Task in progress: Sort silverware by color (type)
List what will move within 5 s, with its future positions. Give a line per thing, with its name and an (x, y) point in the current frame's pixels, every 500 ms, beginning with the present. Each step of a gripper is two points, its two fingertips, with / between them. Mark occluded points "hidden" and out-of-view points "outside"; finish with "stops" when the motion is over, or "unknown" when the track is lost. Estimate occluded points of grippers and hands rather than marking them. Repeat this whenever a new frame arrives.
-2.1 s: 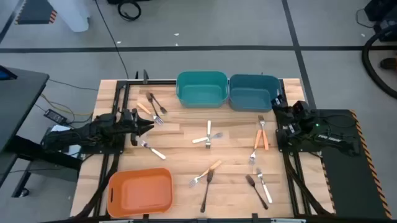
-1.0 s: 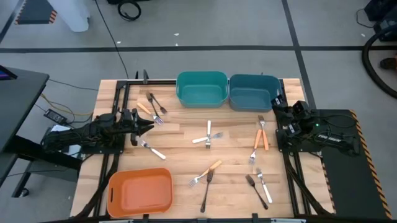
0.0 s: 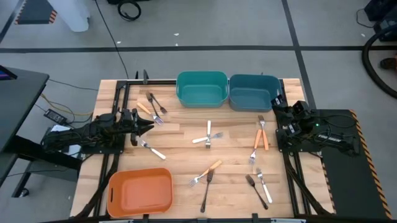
robot's left gripper: (154, 122)/(155, 126) (154, 122)/(155, 126) (154, 122)/(155, 126) (154, 122)/(155, 126) (154, 122)/(155, 126) (153, 117)/(153, 121) (148, 111)/(148, 115) (145, 104)/(145, 107) (144, 91)/(145, 94) (139, 85)/(141, 89) (144, 92)/(147, 95)
robot's right gripper: (274, 109)/(272, 105) (275, 107)/(273, 102) (277, 106)/(273, 103) (276, 106)/(273, 103) (277, 101)/(274, 98) (277, 96)/(275, 94) (274, 93)/(273, 91) (266, 97)/(265, 94) (276, 81)/(277, 77) (266, 92)/(271, 90) (267, 117)/(273, 117)

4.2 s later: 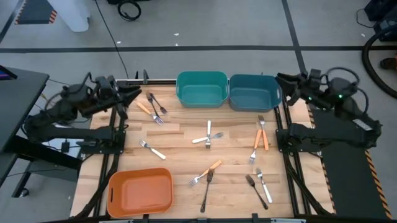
orange-handled fork: (256, 146) (256, 146) (256, 146) (256, 146) (256, 146) (256, 146) (256, 146) (256, 146) (256, 146) (256, 147) (241, 138)
robot's right gripper: (273, 78)/(275, 75) (270, 108)/(275, 107) (265, 121)/(270, 120) (262, 132)/(268, 132) (264, 143)/(270, 143) (257, 143)/(263, 143) (254, 143)/(260, 145) (254, 146)/(259, 147) (254, 146)/(258, 148) (255, 148)/(257, 149) (240, 138)/(241, 138)

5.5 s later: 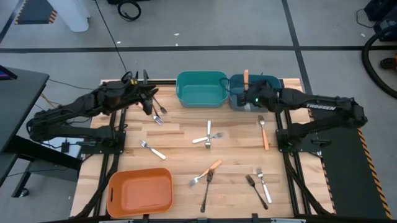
orange-handled fork: (246, 90) (249, 92) (252, 95) (251, 98) (249, 101) stops
robot's left gripper: (156, 85)/(159, 88) (153, 76)/(156, 79) (151, 74)/(154, 76) (151, 74)/(154, 76) (151, 76)/(154, 78) (155, 92)/(157, 95) (167, 104)/(168, 108) (185, 111)/(186, 115) (195, 120)/(196, 124) (199, 131)/(200, 135) (200, 146)/(200, 150)
robot's right gripper: (246, 90)/(247, 90) (250, 89)/(251, 87) (251, 97)/(251, 95) (251, 99)/(253, 95) (252, 89)/(254, 85) (247, 82)/(251, 79) (244, 95)/(248, 91) (244, 101)/(248, 97) stops

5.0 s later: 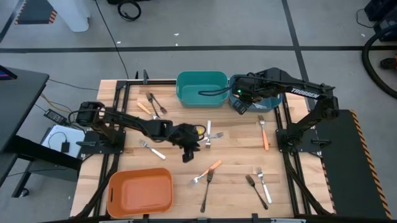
robot's left gripper: (200, 146)/(200, 150) (192, 148)/(192, 152) (167, 145)/(167, 149) (152, 147)/(151, 151) (153, 148)/(152, 152) (157, 150)/(157, 154) (157, 149)/(157, 153) (157, 151)/(156, 155) (157, 151)/(156, 155) (159, 147)/(159, 150) (164, 144)/(164, 146)
robot's right gripper: (243, 100)/(247, 96) (237, 112)/(240, 108) (223, 125)/(226, 121) (224, 126)/(226, 121) (223, 122)/(226, 117) (223, 119)/(226, 115) (225, 116)/(227, 111) (230, 113)/(232, 108) (232, 112)/(234, 108) (233, 109)/(235, 104) (233, 108)/(235, 103)

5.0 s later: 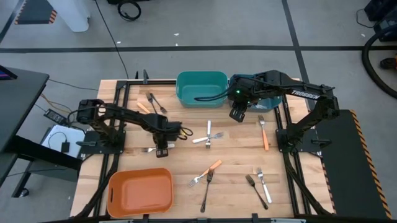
robot's left gripper: (164, 144)/(164, 146) (170, 143)/(170, 143) (166, 145)/(166, 149) (166, 142)/(167, 147) (165, 144)/(166, 149) (166, 146)/(166, 147) (168, 145)/(168, 145) (163, 148)/(164, 151) (162, 151)/(162, 155) (157, 146)/(157, 151) (161, 142)/(162, 146)

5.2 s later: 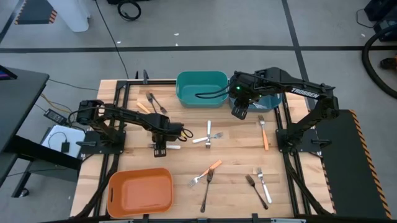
white-handled fork: (164, 146) (164, 146) (164, 146) (164, 145) (168, 147) (187, 108) (194, 96) (198, 92) (199, 93) (200, 95) (200, 98)
robot's left gripper: (161, 143)/(161, 147) (158, 144)/(159, 148) (159, 145)/(160, 148) (160, 147)/(160, 147) (165, 147)/(165, 147) (190, 109)/(190, 110) (194, 80)/(195, 80) (197, 91)/(198, 92) (196, 91)/(198, 94) (186, 83)/(188, 86) (186, 78)/(187, 81)
robot's right gripper: (235, 105)/(237, 101) (235, 106)/(237, 101) (235, 105)/(237, 101) (235, 105)/(237, 101) (235, 105)/(237, 101) (233, 101)/(235, 97) (221, 85)/(224, 81) (223, 81)/(226, 77) (222, 82)/(225, 79) (228, 100)/(230, 95) (244, 121)/(246, 116)

